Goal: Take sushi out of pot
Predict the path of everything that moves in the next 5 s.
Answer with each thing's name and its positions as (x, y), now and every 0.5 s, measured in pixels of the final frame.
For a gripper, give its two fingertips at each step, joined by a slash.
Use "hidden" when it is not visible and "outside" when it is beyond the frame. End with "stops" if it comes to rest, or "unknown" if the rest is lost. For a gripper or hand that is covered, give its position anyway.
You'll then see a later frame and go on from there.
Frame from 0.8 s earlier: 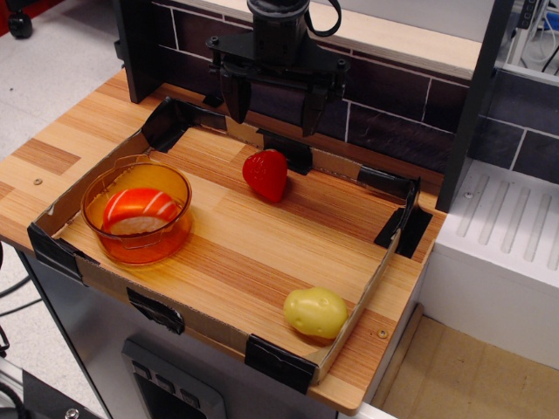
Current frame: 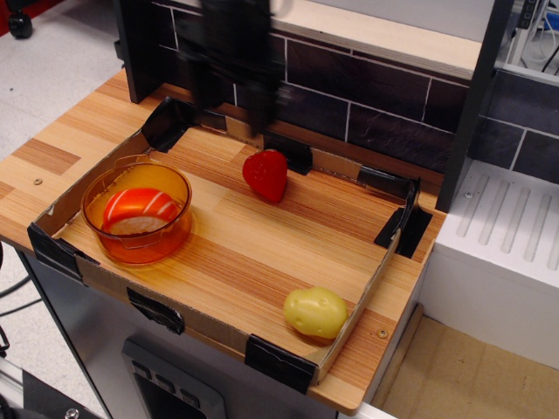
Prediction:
salmon sushi toy: (140, 214) (140, 214) (140, 214) (140, 214) (140, 214) (134, 206) (132, 201) (133, 192) (141, 112) (165, 97) (169, 120)
transparent orange pot: (138, 212) (138, 212) (138, 212) (138, 212) (138, 212) (133, 206) (129, 203) stops
black robot gripper: (204, 110)/(259, 133) (152, 104)/(168, 131) (111, 128)/(101, 162) (125, 158)/(114, 197) (132, 173)/(120, 212) (135, 181)/(125, 219) (137, 187)/(128, 220) (135, 178)/(129, 202) (139, 97)/(142, 118) (160, 82)/(171, 101) (162, 107)/(175, 126)

